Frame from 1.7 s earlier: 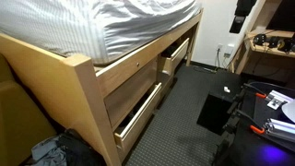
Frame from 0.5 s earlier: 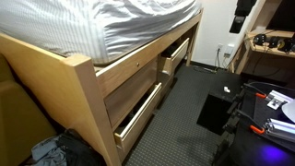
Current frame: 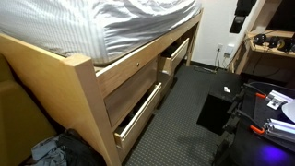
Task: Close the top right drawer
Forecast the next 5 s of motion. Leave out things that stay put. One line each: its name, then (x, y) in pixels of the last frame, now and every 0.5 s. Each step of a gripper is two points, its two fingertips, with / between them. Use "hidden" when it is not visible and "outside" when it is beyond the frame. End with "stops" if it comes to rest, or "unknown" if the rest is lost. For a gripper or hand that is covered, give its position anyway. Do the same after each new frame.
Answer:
gripper: (235, 25)/(233, 31) (242, 12)/(233, 19) outside outside (251, 34)/(235, 39) (231, 48)/(215, 52) (226, 45)/(210, 48) (224, 58)/(210, 58) (222, 67)/(209, 64) (213, 67)/(201, 63) (199, 68)/(188, 63)

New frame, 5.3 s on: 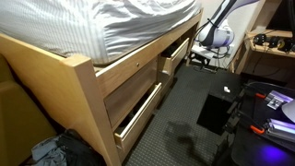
gripper: (200, 69)/(190, 64) (209, 64)/(200, 59) (220, 59)/(212, 52) (241, 53)/(231, 47) (251, 52)/(241, 45) (251, 52)/(241, 46) (245, 53)/(236, 47) (229, 59)/(220, 55) (226, 61)/(217, 57) (206, 64)/(199, 58) (196, 58)/(190, 51)

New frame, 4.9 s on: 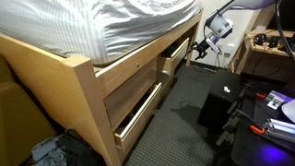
gripper: (195, 60)/(189, 54) (196, 58)/(190, 51) (183, 59)/(178, 52) (181, 58)/(176, 52) (183, 66)/(176, 61) (180, 60)/(174, 54) (180, 51)/(176, 44) (179, 52)/(175, 44) (176, 55)/(172, 48) (183, 63)/(176, 57) (184, 58)/(177, 53)

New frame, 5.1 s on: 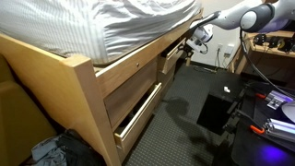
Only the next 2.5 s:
gripper: (184, 60)/(177, 54) (183, 67)/(176, 62) (182, 65)/(176, 59) (172, 63)/(167, 56) (168, 63)/(163, 56) unknown

